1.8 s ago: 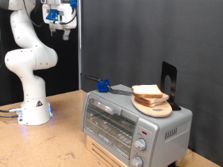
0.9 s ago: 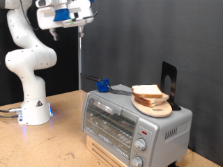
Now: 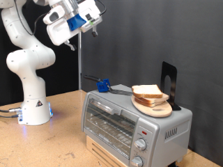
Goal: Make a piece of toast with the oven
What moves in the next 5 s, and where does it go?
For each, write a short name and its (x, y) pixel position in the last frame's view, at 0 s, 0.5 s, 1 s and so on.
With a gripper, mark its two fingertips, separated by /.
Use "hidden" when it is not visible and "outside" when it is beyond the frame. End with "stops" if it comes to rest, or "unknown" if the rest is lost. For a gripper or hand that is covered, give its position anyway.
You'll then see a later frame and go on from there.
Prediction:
glass toaster oven door: (109, 125) (109, 125) (109, 125) (109, 125) (109, 125) (109, 125) (109, 125) (108, 126) (104, 130) (101, 132) (99, 134)
gripper: (76, 49)/(94, 37) (78, 53)/(94, 40) (74, 57)/(89, 43) (72, 73)/(88, 58) (74, 79)/(90, 64) (79, 96)/(95, 83) (80, 109)/(97, 97) (77, 113)/(94, 101) (64, 117)/(83, 105) (53, 121)/(75, 113) (52, 134)/(75, 128)

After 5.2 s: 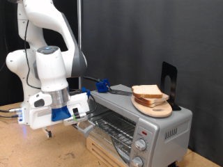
glass toaster oven door: (98, 135) (99, 134) (99, 133) (100, 133) (99, 133) (99, 134) (97, 135) (88, 149) (86, 156) stops
gripper: (52, 136)/(75, 129) (51, 138)/(74, 130) (54, 140)/(76, 129) (65, 130)/(85, 118) (62, 131)/(83, 121) (60, 136)/(81, 127) (58, 134)/(79, 124) (50, 136)/(73, 128) (52, 142)/(74, 133) (49, 135)/(70, 123) (47, 111)/(67, 95)

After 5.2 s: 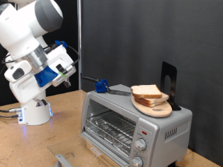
gripper: (46, 104)/(66, 88) (64, 84)/(78, 64) (71, 70)/(81, 54) (77, 65)/(83, 49) (85, 48)/(89, 36) (87, 44)/(92, 33) (91, 50)/(96, 42) (92, 63)/(97, 54) (92, 72)/(98, 63) (92, 79)/(98, 72) (93, 83)/(100, 76)

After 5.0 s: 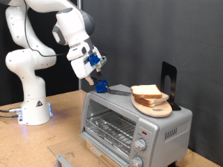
black spatula with blue grip block: (105, 87) (105, 87) (106, 87) (107, 86) (108, 85) (110, 83) (111, 79) (111, 76) (111, 71) (109, 65) (99, 68)
gripper: (93, 83)/(100, 76) (97, 86)/(103, 78) (99, 87)/(104, 79) (101, 87)/(107, 79) (103, 87)/(109, 79) (106, 85)/(110, 81) (108, 83)/(112, 79) (107, 78)/(111, 73) (108, 75)/(111, 70) (106, 66)/(109, 61) (94, 71)/(99, 66)

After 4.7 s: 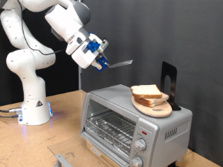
black spatula with blue grip block: (106, 64) (94, 71) (84, 79) (88, 80) (92, 81) (99, 83) (105, 86) (107, 87) (108, 86) (108, 84) (109, 83)
gripper: (102, 67)/(105, 62) (89, 74)/(94, 69) (75, 83)/(82, 77) (77, 84)/(83, 79) (85, 84)/(91, 79) (93, 85)/(99, 81) (100, 88)/(106, 83) (101, 90)/(107, 85) (102, 88)/(108, 83) (102, 87)/(108, 82) (103, 86)/(109, 81)

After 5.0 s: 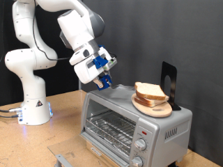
black spatula with blue grip block: (109, 83) (111, 84) (113, 85) (114, 84) (115, 83) (119, 84) (122, 86) (126, 85) (128, 87) (125, 90) (124, 90)
slice of white bread: (150, 91) (152, 92) (154, 93) (155, 93) (155, 93) (156, 94) (158, 94) (159, 94) (159, 95) (158, 94) (158, 94)
gripper: (103, 86)/(109, 81) (105, 87)/(110, 82) (108, 86)/(113, 82) (107, 87)/(112, 82) (109, 85)/(114, 80) (112, 86)/(118, 82) (116, 88)/(122, 83) (120, 87)/(126, 83) (122, 89)/(127, 85) (120, 92)/(125, 88) (119, 92)/(124, 87)

